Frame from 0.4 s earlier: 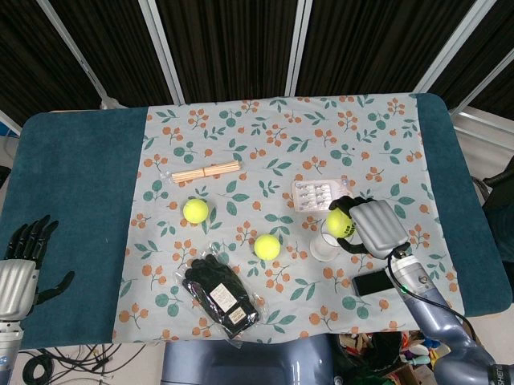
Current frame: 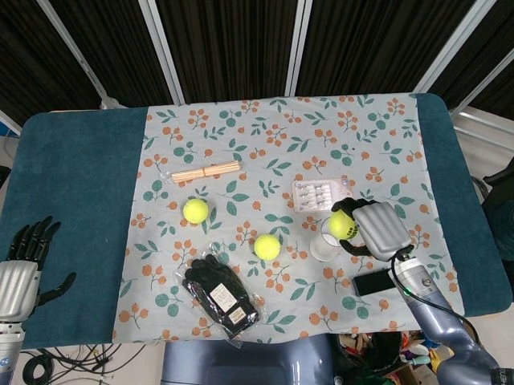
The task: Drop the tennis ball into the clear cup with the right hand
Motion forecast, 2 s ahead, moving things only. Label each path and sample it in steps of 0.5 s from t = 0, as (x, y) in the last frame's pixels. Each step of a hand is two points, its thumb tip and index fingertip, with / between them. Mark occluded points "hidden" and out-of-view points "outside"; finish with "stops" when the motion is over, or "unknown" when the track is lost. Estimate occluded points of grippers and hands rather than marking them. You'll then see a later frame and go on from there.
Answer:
yellow tennis ball: (343, 225) (342, 225) (335, 229) (323, 245) (324, 245)
right robot hand: (340, 241)/(332, 210) (339, 241)/(331, 211) (337, 245)/(324, 192) (353, 247)/(343, 192) (408, 251)/(411, 195)

